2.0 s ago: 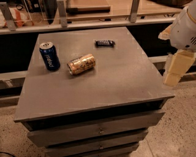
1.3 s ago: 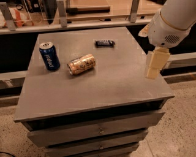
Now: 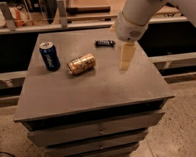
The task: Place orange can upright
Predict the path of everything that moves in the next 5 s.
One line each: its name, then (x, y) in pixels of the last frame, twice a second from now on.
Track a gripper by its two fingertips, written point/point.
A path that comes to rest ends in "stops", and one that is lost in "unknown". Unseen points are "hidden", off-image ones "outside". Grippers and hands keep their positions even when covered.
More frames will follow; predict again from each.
orange can: (81, 64) (81, 64) (81, 64) (81, 64) (81, 64) (81, 64) (81, 64) (82, 65) (82, 63) (89, 54) (98, 52)
robot gripper: (123, 72)/(109, 32) (111, 71)/(95, 33) (100, 71)/(84, 35) (92, 73)/(76, 39) (87, 76)/(72, 43) (85, 78)/(72, 48) (83, 79)/(74, 53) (81, 78)/(76, 59) (80, 75)/(77, 57) (84, 65)/(82, 47) (91, 60)/(92, 43)

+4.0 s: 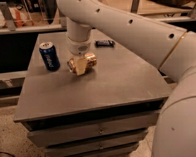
orange can: (82, 63) (89, 54) (98, 52) (108, 53) (114, 50) (118, 48) (118, 51) (117, 54) (117, 55) (116, 55) (115, 56)
robot gripper: (80, 75)/(77, 57) (84, 65)/(82, 47) (91, 60)/(92, 43) (99, 59)/(104, 42) (105, 53)/(113, 39) (108, 47)/(119, 37) (109, 48)/(121, 40) (109, 49)/(121, 43) (109, 50)/(120, 44) (108, 51)/(119, 44) (106, 52)/(118, 45)

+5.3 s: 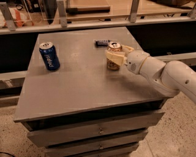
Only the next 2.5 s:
robot gripper: (106, 52)/(118, 45) (105, 53)/(117, 45) (105, 52)/(118, 44) (102, 59)/(126, 41) (106, 62)/(131, 40) (109, 64)/(133, 40)

